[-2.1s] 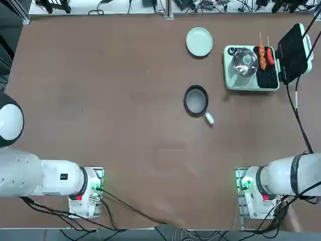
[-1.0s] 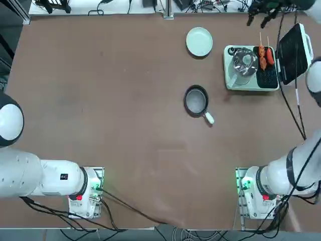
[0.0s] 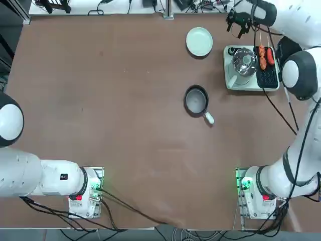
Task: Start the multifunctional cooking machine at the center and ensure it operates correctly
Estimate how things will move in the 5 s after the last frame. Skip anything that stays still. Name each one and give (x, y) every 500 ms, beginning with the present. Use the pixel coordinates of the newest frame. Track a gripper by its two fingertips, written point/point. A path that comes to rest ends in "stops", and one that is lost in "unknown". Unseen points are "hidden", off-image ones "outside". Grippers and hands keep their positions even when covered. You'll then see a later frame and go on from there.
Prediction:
right gripper: (228, 31)/(239, 38) (228, 39)/(238, 44) (228, 44)/(238, 48) (228, 47)/(237, 50) (229, 48)/(236, 50) (230, 49)/(236, 50) stops

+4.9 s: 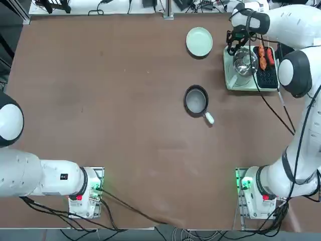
right gripper: (229, 51)/(234, 52) (230, 51)/(235, 52) (231, 51)/(235, 52) (231, 51)/(235, 52) (231, 51)/(234, 53) (231, 51)/(234, 53) (231, 51)/(234, 53) (229, 48)/(231, 50) (233, 27)/(240, 26) (237, 18)/(250, 14) outside

